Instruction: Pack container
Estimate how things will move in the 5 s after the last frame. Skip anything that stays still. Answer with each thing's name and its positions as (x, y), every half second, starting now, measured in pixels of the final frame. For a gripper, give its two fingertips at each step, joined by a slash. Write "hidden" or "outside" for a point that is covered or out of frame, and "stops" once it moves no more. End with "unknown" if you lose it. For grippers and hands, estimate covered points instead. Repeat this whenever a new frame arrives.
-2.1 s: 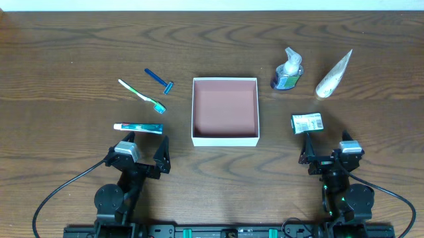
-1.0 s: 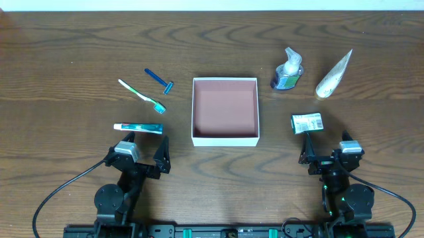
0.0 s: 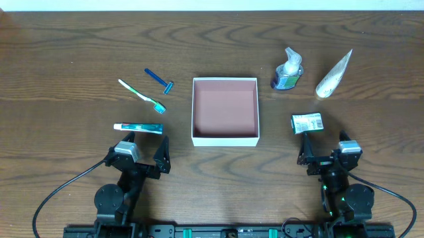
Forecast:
clear soap pump bottle: (288, 71) (288, 71) (288, 71) (288, 71) (288, 71) (288, 71) (288, 71) (288, 71) (289, 74) (281, 70) (257, 53)
robot's right gripper: (305, 134)/(340, 131) (317, 123)/(358, 119) (305, 96)/(343, 93) (295, 86)/(329, 76) (284, 72)/(316, 61) (281, 64)/(310, 53) (279, 65)/(305, 56) (281, 60)/(300, 54) (287, 58)/(293, 56) (289, 53)/(295, 52) (254, 29)/(261, 26)

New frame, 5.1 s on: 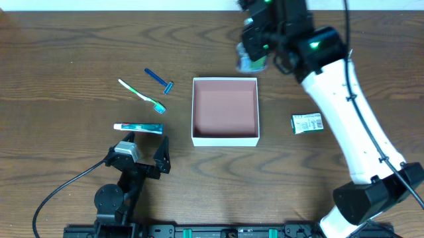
clear soap pump bottle: (252, 50) (223, 67) (209, 83) (207, 80) (207, 81) (207, 83) (209, 85) (209, 85) hidden hidden hidden
robot's right gripper: (243, 32)/(250, 28) (212, 45)/(218, 42) (201, 62)/(207, 60) (201, 60)/(207, 58) (199, 63)/(205, 61) (195, 63)/(208, 59) (193, 63)/(208, 57) (186, 78)/(203, 64) (193, 113)/(204, 99) (200, 108)/(210, 94) (199, 105)/(210, 90)

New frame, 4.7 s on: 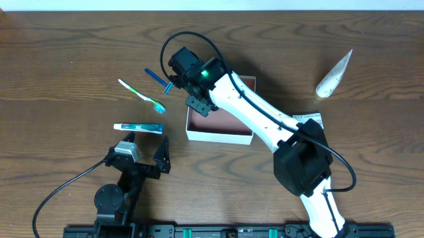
robot's right gripper: (202, 107)/(212, 92) (196, 101)/(207, 87) (197, 109)/(208, 94) (200, 130)/(213, 119) (223, 107)/(223, 107) (235, 116)/(235, 116) (247, 126)/(247, 126) (252, 124)/(252, 124) (253, 123)/(253, 123) (243, 119)/(254, 118) (263, 72)/(288, 72)

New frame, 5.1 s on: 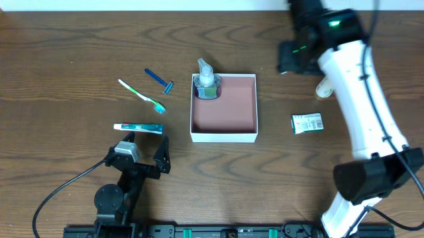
white lotion tube: (333, 77) (333, 77) (333, 77) (333, 77) (333, 77) (332, 73) (296, 70) (261, 67) (238, 67) (236, 71) (234, 72)
robot's right gripper: (281, 66)/(306, 68) (324, 51)/(351, 56) (349, 52)/(373, 60) (342, 51)/(363, 59) (344, 60)/(347, 61) (343, 57)/(343, 57) (321, 34)/(321, 34) (257, 43)/(257, 43) (246, 57)/(246, 57) (243, 59)/(243, 59) (232, 56)/(232, 56)

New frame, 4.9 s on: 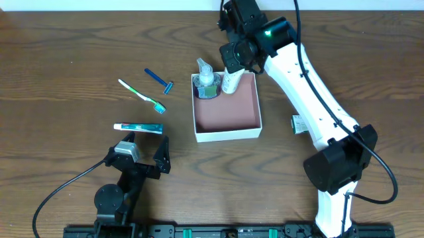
white lotion tube: (234, 73) (232, 69) (229, 69) (226, 69) (226, 68) (227, 68) (227, 68) (227, 68) (227, 68) (227, 69) (229, 71)
robot's right gripper: (234, 57)/(234, 57) (231, 56)/(231, 56) (224, 61)/(224, 61) (221, 64)/(221, 64) (220, 62)/(220, 51) (213, 62)/(221, 28) (244, 63)/(257, 48) (261, 87)/(261, 87) (257, 105)/(257, 105) (260, 111)/(260, 111) (263, 116)/(263, 116)

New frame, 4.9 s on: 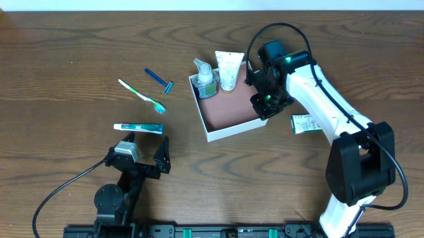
robot's right gripper: (263, 115)/(263, 115) (263, 118)/(263, 118) (260, 119)/(260, 119) (261, 122)/(261, 122) (257, 124)/(257, 124) (261, 98)/(291, 83) (307, 108)/(343, 102) (297, 120)/(327, 115) (295, 124)/(324, 118) (294, 117)/(323, 110) (293, 123)/(318, 118)

